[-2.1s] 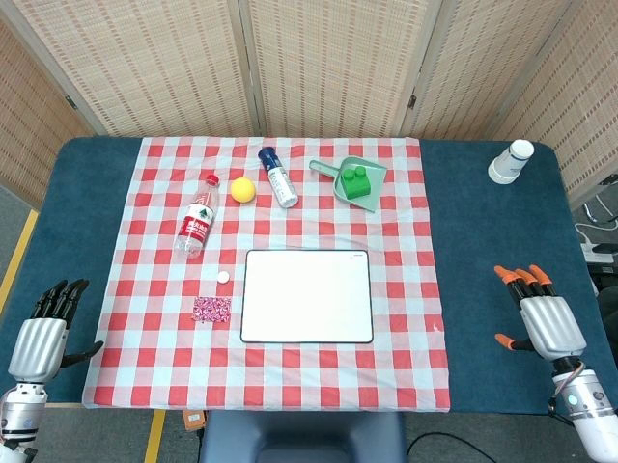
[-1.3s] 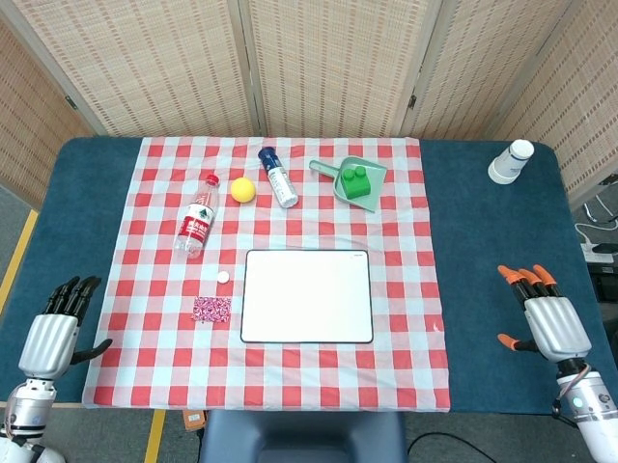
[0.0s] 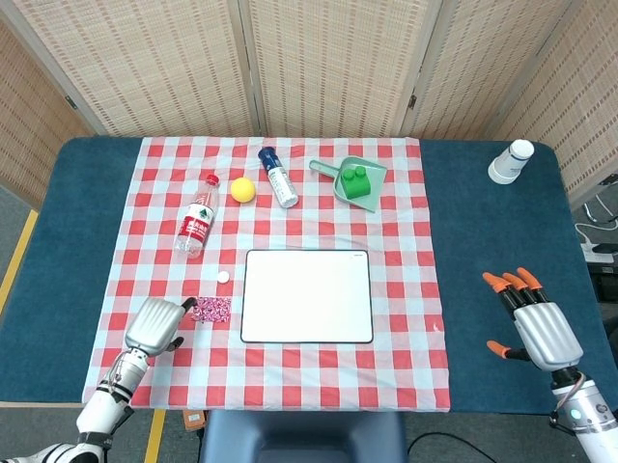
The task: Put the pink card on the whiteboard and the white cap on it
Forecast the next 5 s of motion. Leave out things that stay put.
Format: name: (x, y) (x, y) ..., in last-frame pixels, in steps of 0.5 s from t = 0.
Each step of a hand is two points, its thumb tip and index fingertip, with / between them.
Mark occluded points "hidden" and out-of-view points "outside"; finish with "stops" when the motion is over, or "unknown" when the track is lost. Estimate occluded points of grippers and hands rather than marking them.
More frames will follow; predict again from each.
pink patterned card: (211, 309) (211, 309) (211, 309) (211, 309) (211, 309) (211, 310) (229, 305) (261, 296) (287, 298) (304, 296) (304, 296)
left robot hand: (182, 340)/(195, 301) (204, 329)/(210, 294) (210, 329)/(216, 291) (210, 329)/(216, 292) (210, 327)/(215, 293) (209, 325)/(214, 293) (226, 319)/(231, 288) (256, 310)/(263, 279) (283, 310)/(290, 279) (299, 306)/(307, 272) (254, 290)/(260, 258)
right robot hand: (488, 343)/(484, 275) (491, 340)/(489, 272) (493, 339)/(491, 270) (494, 338)/(492, 269) (494, 337)/(493, 268) (494, 337)/(493, 268) (495, 336)/(494, 267) (496, 336)/(495, 266) (497, 336)/(496, 267) (499, 336)/(499, 266) (495, 337)/(494, 268)

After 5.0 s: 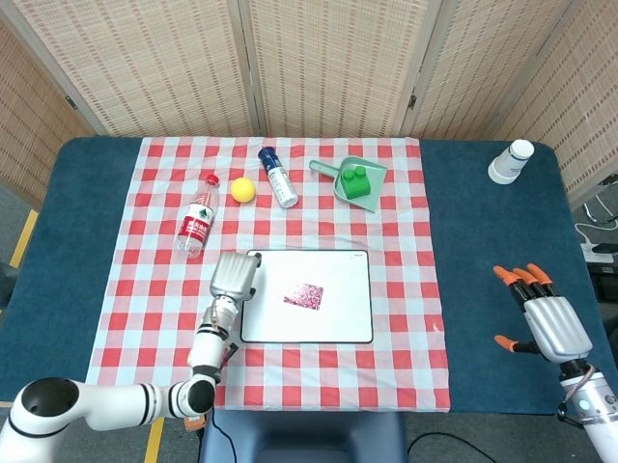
small white cap: hidden hidden hidden (223, 277) (223, 277) (230, 277) (267, 282) (306, 297) (312, 296) (309, 294) (307, 293)
left robot hand: (254, 290)/(260, 258) (232, 286)/(237, 257) (229, 284)/(233, 258) (223, 284)/(226, 261) (223, 284)/(226, 262) (231, 284)/(234, 262) (267, 290)/(273, 266) (305, 306)/(313, 282) (311, 306)/(319, 282) (308, 304)/(316, 275) (286, 295)/(294, 262)

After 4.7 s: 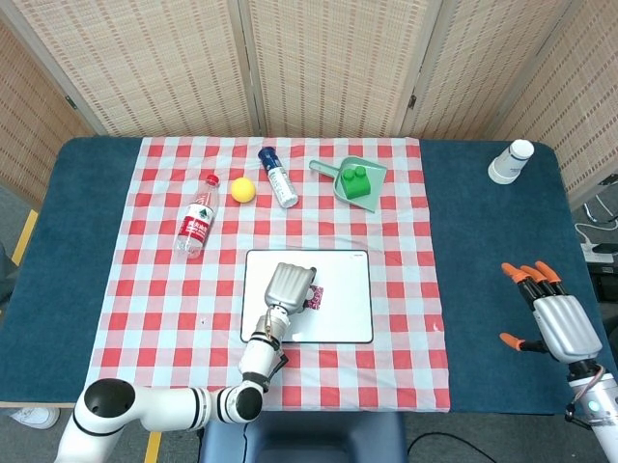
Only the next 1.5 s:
left robot hand: (306, 303)/(315, 272) (272, 289)/(280, 256) (223, 287)/(227, 248) (136, 326)/(128, 269)

